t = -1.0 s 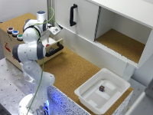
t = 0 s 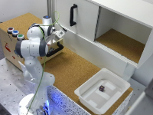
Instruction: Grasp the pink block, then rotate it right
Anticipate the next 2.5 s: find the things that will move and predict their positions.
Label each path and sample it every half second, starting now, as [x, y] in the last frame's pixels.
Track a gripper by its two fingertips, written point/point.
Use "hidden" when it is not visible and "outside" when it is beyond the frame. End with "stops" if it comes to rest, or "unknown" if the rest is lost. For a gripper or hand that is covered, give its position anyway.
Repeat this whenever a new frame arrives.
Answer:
pink block: [48, 46] [50, 44] [49, 43] [47, 42] hidden [49, 42]
robot gripper: [52, 45]/[45, 48] [52, 43]/[48, 46] [50, 42]/[47, 44] [49, 42]/[45, 43] [49, 42]/[46, 41] [50, 43]/[47, 41]

